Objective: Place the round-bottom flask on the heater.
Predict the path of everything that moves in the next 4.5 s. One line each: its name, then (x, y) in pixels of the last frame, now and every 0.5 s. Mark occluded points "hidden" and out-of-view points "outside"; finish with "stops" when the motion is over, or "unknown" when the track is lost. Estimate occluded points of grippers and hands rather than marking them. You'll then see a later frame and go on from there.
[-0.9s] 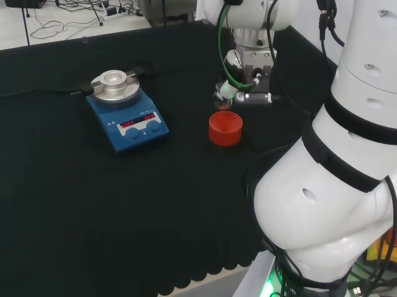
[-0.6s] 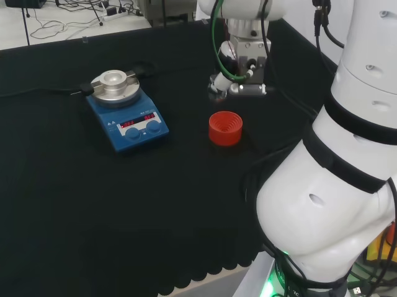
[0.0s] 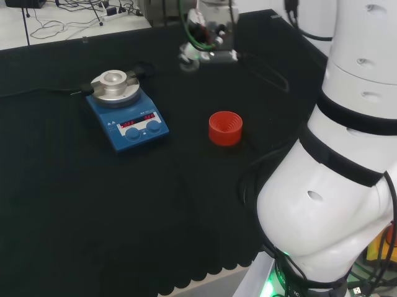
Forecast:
clear round-bottom flask: (189, 59) (152, 53) (128, 58) (117, 61) (112, 64) (111, 66) (111, 68) (110, 72) stops
robot's hand: (191, 57) (153, 48) (129, 54) (116, 58) (112, 61) (110, 62) (111, 65) (111, 67) (112, 68) (110, 65)

